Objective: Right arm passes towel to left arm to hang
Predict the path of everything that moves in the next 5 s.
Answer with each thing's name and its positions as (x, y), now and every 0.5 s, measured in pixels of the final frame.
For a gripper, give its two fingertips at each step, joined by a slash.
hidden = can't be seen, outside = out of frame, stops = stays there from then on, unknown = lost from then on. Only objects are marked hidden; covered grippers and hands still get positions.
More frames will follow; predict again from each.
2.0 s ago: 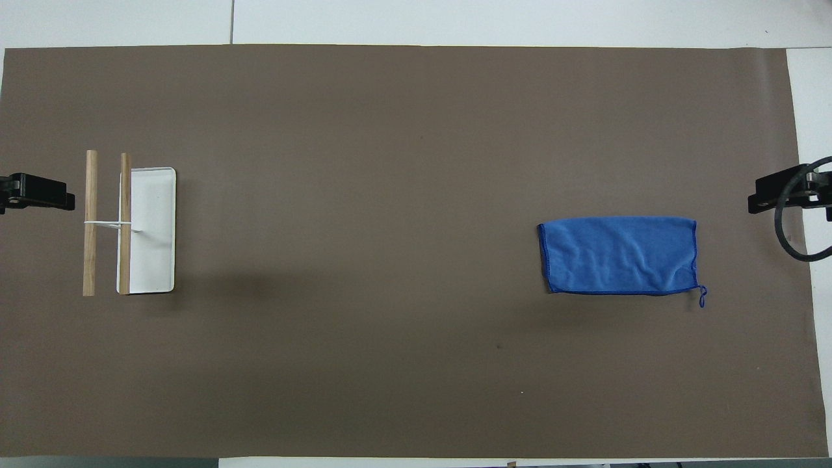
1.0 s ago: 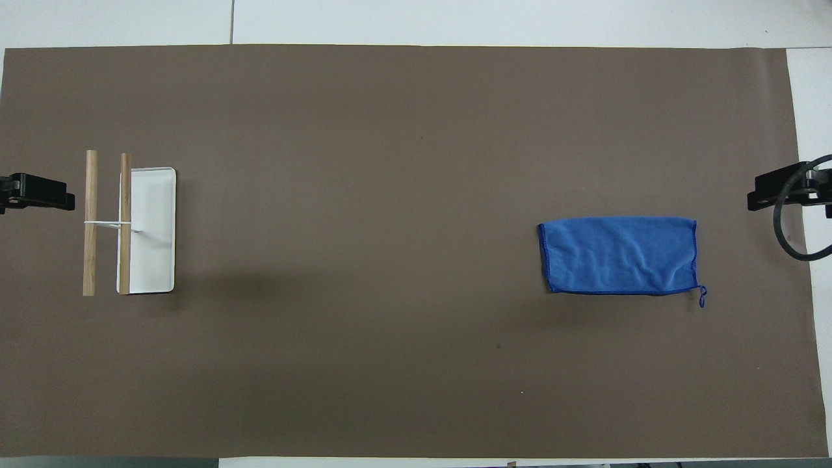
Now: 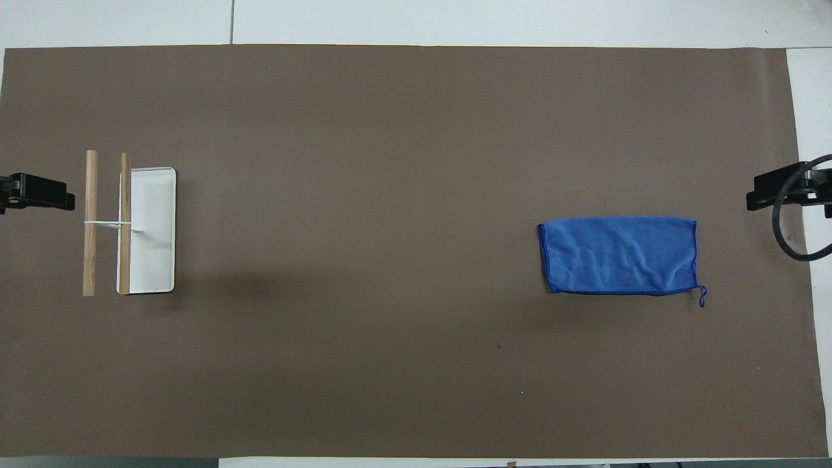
blue towel: (619, 256) (619, 256) (619, 256) (619, 256) (619, 256) (619, 256) (619, 256) (619, 255) (631, 220) (543, 162) (380, 140)
robot's right gripper: (827, 209)/(753, 202) (806, 200)/(736, 194) (733, 206)/(675, 203) (674, 232)/(626, 229) (664, 249)/(618, 246) (659, 260)/(614, 261) (651, 261)/(617, 262) (637, 259)/(629, 259) (650, 221)/(646, 221) (562, 162)/(559, 160) (383, 116)/(381, 112)

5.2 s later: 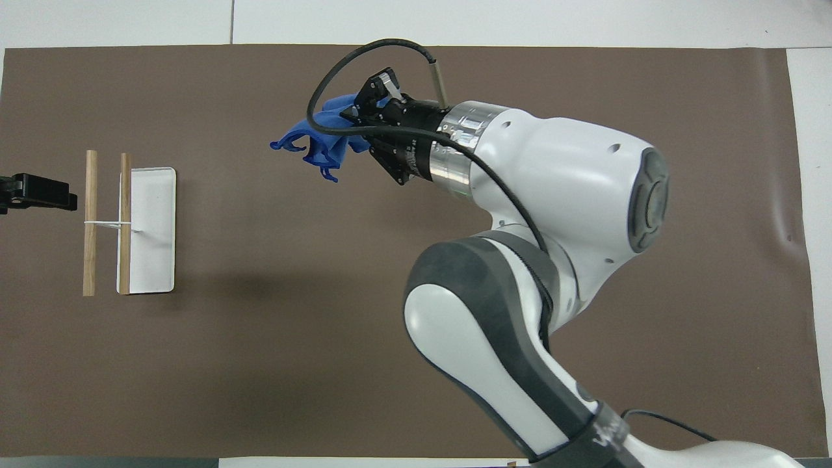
blue towel: (328, 137) (264, 153) (258, 152) (257, 152) (260, 152) (261, 159) (245, 170) (184, 170) (123, 192) (99, 203) (101, 208)
robot's left gripper: (69, 202)/(4, 206) (135, 189)/(80, 216) (174, 138)/(158, 199) (247, 125)/(240, 189) (239, 144)/(239, 155) (227, 143)/(227, 145) (198, 143)/(197, 146) (119, 143)/(118, 146) (40, 165)/(40, 167) (22, 192)/(22, 194) (10, 206)/(10, 208)
robot's right gripper: (346, 119)/(345, 115) (288, 133)/(287, 128) (283, 130)/(283, 125) (280, 132)/(279, 127) (281, 132)/(280, 127) (288, 129)/(286, 122) (381, 117)/(354, 74) (493, 127)/(450, 104) (593, 146)/(542, 136) (716, 167)/(655, 159) (820, 205)/(745, 195)

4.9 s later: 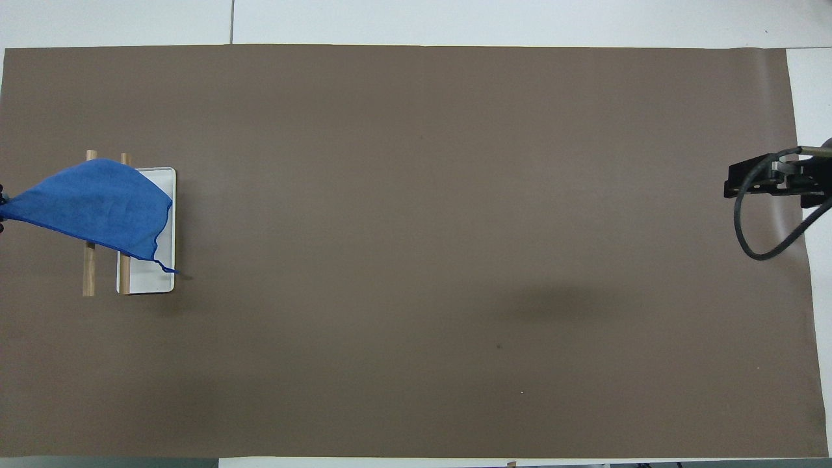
blue towel: (100, 207) (102, 211) (104, 218) (107, 218) (118, 215) stops
robot's left gripper: (12, 202)/(12, 204) (11, 219)/(11, 222) (14, 239)/(14, 241) (19, 230)/(19, 240) (2, 185)/outside (43, 150)/(16, 201) (89, 161)/(39, 194) (97, 167)/(38, 191) (108, 186)/(46, 200) (104, 194)/(40, 204) (102, 194)/(38, 201)
robot's right gripper: (803, 199)/(730, 190) (820, 212)/(744, 200) (816, 211)/(740, 201) stops

